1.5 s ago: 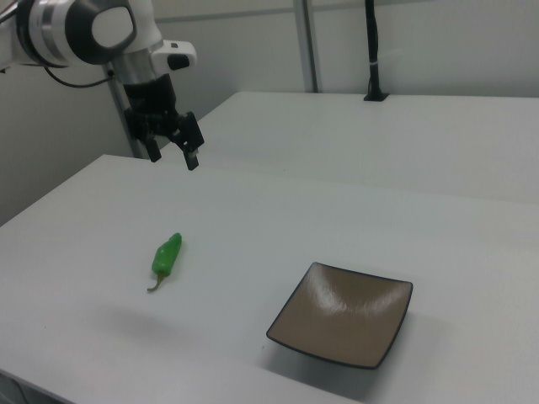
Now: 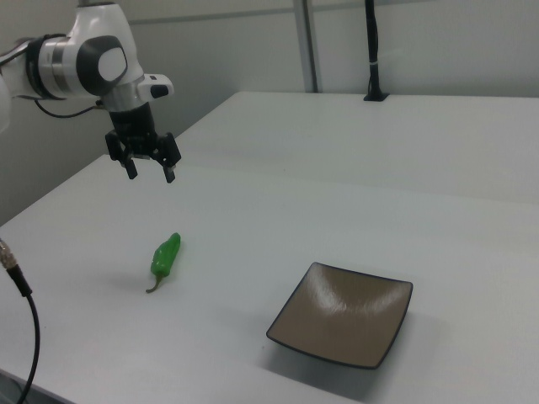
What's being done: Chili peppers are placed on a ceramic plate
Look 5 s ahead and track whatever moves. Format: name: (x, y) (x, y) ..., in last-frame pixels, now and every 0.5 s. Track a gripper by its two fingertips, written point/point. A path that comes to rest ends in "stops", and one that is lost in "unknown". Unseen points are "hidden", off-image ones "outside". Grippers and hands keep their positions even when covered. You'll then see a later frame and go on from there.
green chili pepper: (165, 258) (165, 258) (165, 258) (165, 258) (165, 258) (165, 257) (167, 256) (170, 227) (176, 195) (226, 208) (276, 221)
black robot gripper: (133, 177)/(170, 181) (136, 198)/(172, 203) (139, 220)/(174, 224) (143, 239)/(177, 243) (149, 251)/(178, 254) (154, 259)/(178, 261) (158, 257)/(174, 260) (162, 228)/(178, 232) (168, 197)/(185, 201) (217, 210)/(236, 215) (266, 223)/(287, 229)

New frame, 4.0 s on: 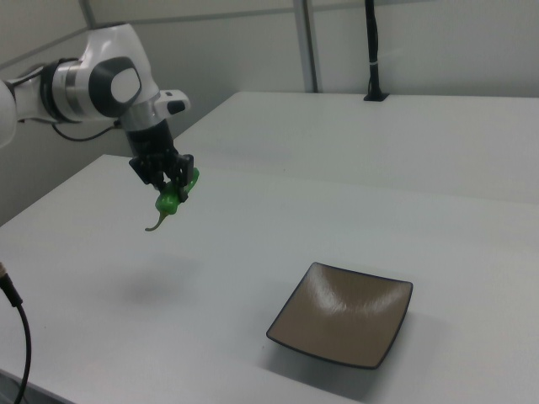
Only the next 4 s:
green chili pepper: (174, 194) (224, 207) (274, 220) (295, 244) (311, 269) (326, 295) (337, 306) (347, 312) (351, 313)
black robot gripper: (166, 196)/(183, 200) (215, 209)/(234, 214) (264, 223)/(284, 228) (285, 246)/(306, 252) (301, 271)/(321, 278) (316, 297)/(337, 304) (315, 290)/(345, 299) (308, 273)/(351, 286) (232, 204)/(277, 216)

